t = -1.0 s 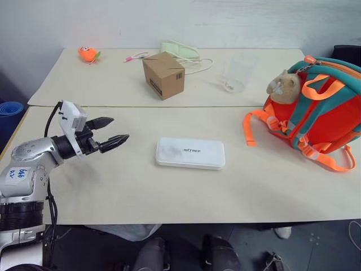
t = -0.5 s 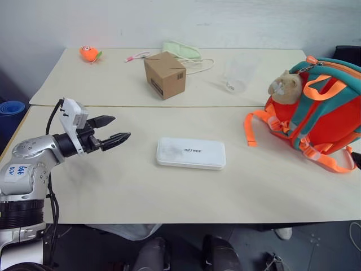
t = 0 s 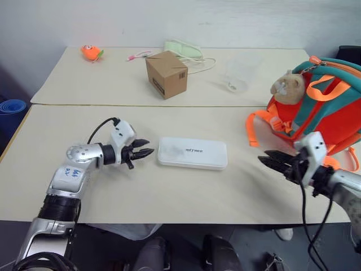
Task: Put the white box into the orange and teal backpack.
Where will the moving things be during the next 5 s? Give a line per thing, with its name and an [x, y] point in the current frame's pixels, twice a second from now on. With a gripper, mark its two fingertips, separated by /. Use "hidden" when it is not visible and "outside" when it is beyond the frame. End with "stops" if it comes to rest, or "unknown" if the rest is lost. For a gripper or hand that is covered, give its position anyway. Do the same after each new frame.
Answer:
white plastic box: [192, 153] [194, 153] [196, 152] [198, 151] [190, 144] [193, 129] [182, 122] [186, 77] [209, 98] hidden hidden
orange and teal backpack: [318, 108] [318, 108] [318, 108] [318, 108] [318, 108] [318, 108] [315, 106] [293, 139] [288, 148] [279, 142] [271, 136]
beige plush keychain: [285, 88] [285, 88] [285, 88] [285, 88] [285, 88] [281, 87] [279, 86] [244, 127] [256, 143] [248, 145] [241, 147]
left gripper: [150, 142]/[155, 150] [161, 147]/[163, 149] [172, 150]/[174, 148] [187, 155]/[189, 150] [176, 146]/[178, 141] [171, 133]/[172, 128] [164, 127]/[165, 123] [166, 88]/[167, 82] [184, 108]/[186, 103] [210, 109]/[207, 117] [236, 110]/[229, 131]
right gripper: [258, 157]/[264, 151] [243, 154]/[245, 151] [233, 153]/[236, 151] [228, 152]/[231, 150] [303, 176]/[325, 173] [280, 130]/[285, 127] [275, 121]/[280, 119] [257, 178]/[261, 182] [267, 185]/[271, 187] [262, 178]/[266, 181] [257, 171]/[261, 175]

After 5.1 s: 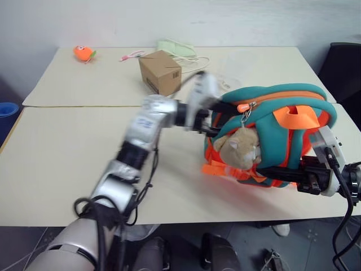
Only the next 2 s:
orange and teal backpack: [269, 134] [279, 132] [280, 131] [279, 135] [283, 137]
beige plush keychain: [239, 148] [243, 130] [255, 119] [236, 97] [210, 139]
left gripper: [241, 110]/[233, 134] [230, 129]/[234, 154] [255, 117]/[261, 134] [226, 95]/[228, 99] [203, 134]/[203, 140]
right gripper: [256, 170]/[260, 173] [254, 164]/[258, 168] [252, 167]/[257, 171] [262, 171]/[266, 174] [271, 172]/[275, 176]

